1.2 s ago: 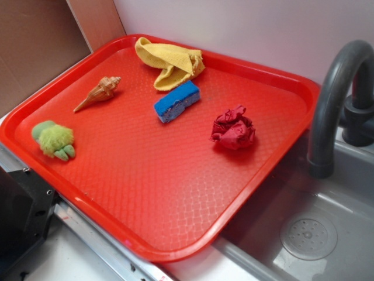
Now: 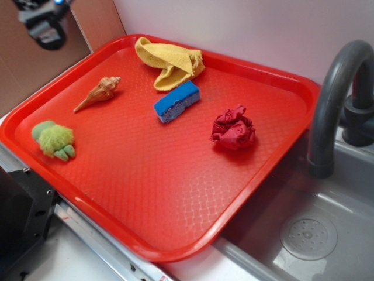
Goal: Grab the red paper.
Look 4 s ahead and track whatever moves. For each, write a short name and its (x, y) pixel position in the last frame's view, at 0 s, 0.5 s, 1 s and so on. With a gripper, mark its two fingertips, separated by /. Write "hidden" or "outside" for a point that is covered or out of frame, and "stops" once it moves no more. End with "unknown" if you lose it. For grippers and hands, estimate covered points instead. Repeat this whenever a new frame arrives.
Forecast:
crumpled red paper: (233, 129) (233, 129) (233, 129) (233, 129) (233, 129) (236, 132) (232, 133) (209, 122) (179, 97)
robot's right gripper: outside/(73, 32) (157, 14)/(142, 52) (212, 50)/(194, 87) (249, 82)/(230, 118) (254, 116)/(236, 149) (259, 128)/(240, 160) (258, 132)/(245, 156) (226, 114)/(223, 133) (165, 51)/(172, 60)

